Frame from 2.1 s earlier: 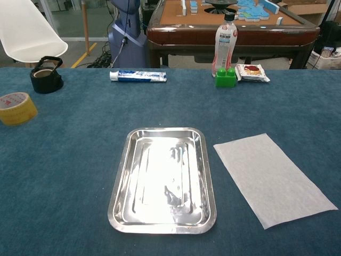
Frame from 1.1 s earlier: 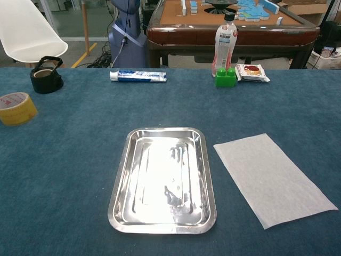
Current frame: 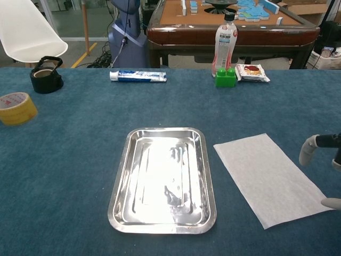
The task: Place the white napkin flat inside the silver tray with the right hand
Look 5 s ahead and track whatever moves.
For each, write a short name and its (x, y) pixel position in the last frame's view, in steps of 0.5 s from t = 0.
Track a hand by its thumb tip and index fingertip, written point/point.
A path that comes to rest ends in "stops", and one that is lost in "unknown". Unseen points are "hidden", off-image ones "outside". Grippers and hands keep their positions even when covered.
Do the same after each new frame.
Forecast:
white napkin: (271, 180) (271, 180) (271, 180) (271, 180) (271, 179) (269, 174) (268, 168) (266, 164) (265, 159) (267, 146) (252, 132)
right robot hand: (322, 202)/(303, 163) (306, 218)/(287, 179) (295, 225)/(276, 187) (288, 227)/(270, 190) (285, 223)/(268, 186) (283, 215)/(268, 178) (277, 201)/(267, 177) (277, 187)/(270, 180) (282, 169)/(276, 168) (289, 138)/(283, 135) (274, 110)/(270, 106)

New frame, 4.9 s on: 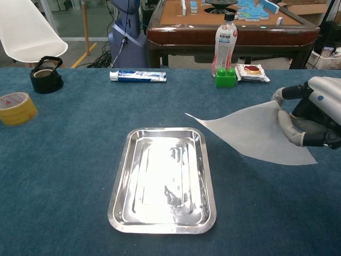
white napkin: (258, 133) (228, 127) (196, 127) (193, 155) (176, 178) (174, 179) stops
right robot hand: (281, 113)/(277, 108) (245, 99)/(240, 95) (218, 93)/(215, 90) (202, 108)/(199, 114) (196, 127)/(191, 140) (190, 133)/(186, 145) (192, 132)/(189, 140) (199, 127)/(191, 135) (185, 127)/(174, 130) (165, 133)/(158, 134) (158, 139)/(152, 139)

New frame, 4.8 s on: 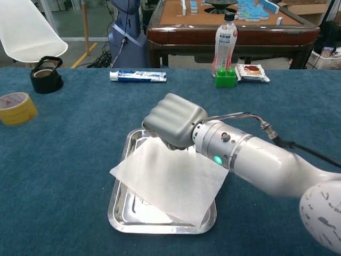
white napkin: (173, 179) (172, 179) (172, 179) (172, 179) (172, 178) (174, 177) (179, 176) (187, 176) (192, 179) stops
right robot hand: (159, 136)/(153, 136) (155, 144)/(150, 144) (157, 143)/(152, 144) (156, 141)/(152, 141) (155, 143)/(151, 143) (156, 145)/(152, 145) (166, 143)/(161, 143) (180, 142)/(176, 142) (190, 139)/(184, 140) (191, 137)/(181, 141) (196, 151)/(181, 157)

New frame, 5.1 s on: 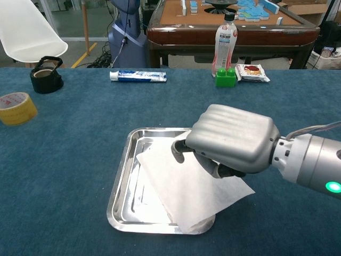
white napkin: (192, 180) (192, 180) (192, 180) (191, 182) (182, 181) (176, 178) (174, 174) (171, 174) (169, 173) stops
right robot hand: (197, 155)/(181, 161) (211, 184)/(181, 188) (216, 197)/(187, 201) (215, 207)/(186, 211) (207, 213)/(180, 216) (198, 210)/(173, 214) (191, 206)/(167, 209) (184, 204)/(162, 209) (180, 200)/(157, 204) (175, 200)/(152, 203) (173, 201)/(149, 204)

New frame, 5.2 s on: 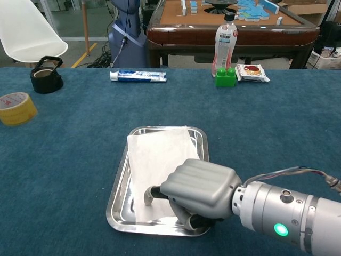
white napkin: (167, 173) (167, 174) (166, 176) (164, 178) stops
right robot hand: (172, 202)/(148, 204) (170, 202)/(146, 204) (168, 202)/(144, 205) (165, 203)/(139, 207) (166, 187)/(139, 189) (173, 152)/(146, 151) (184, 148)/(170, 159) (201, 173)/(186, 185) (210, 190)/(191, 199) (212, 199)/(192, 208) (208, 205)/(188, 214)

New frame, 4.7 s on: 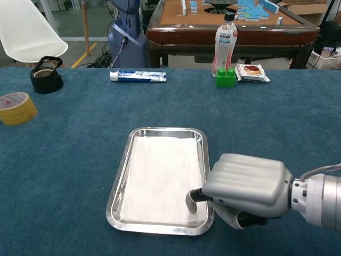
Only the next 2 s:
right robot hand: (213, 203)/(193, 212) (205, 207)/(185, 216) (199, 206)/(180, 216) (204, 187)/(182, 197) (244, 160)/(220, 148)

